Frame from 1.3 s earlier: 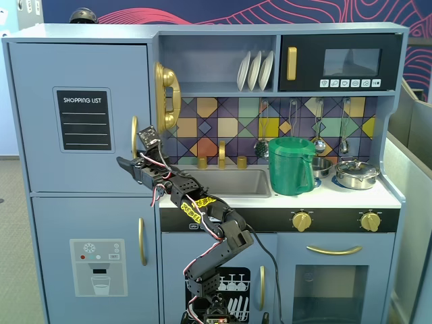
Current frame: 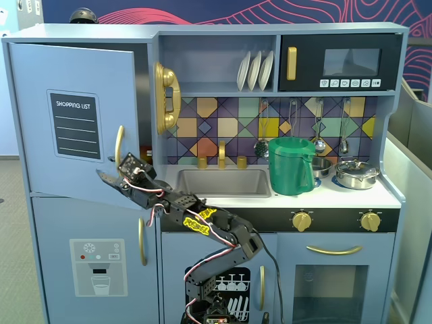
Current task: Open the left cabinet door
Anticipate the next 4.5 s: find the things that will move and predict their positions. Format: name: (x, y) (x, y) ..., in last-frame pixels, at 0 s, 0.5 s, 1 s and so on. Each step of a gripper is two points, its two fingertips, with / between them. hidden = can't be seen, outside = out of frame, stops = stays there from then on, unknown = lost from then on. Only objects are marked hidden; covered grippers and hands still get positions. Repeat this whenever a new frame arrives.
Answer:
blue cabinet door with shopping list: (77, 124) (78, 124) (78, 124) (78, 124) (73, 127) (64, 131) (58, 133) stops
gripper: (103, 165)/(98, 170) (135, 163)/(130, 167) (169, 159)/(164, 162) (169, 164)/(164, 166) (138, 156)/(134, 159) (110, 163)/(107, 168) (91, 176)/(89, 181) (171, 161)/(167, 164) (220, 216)/(215, 216) (226, 276)/(221, 274)

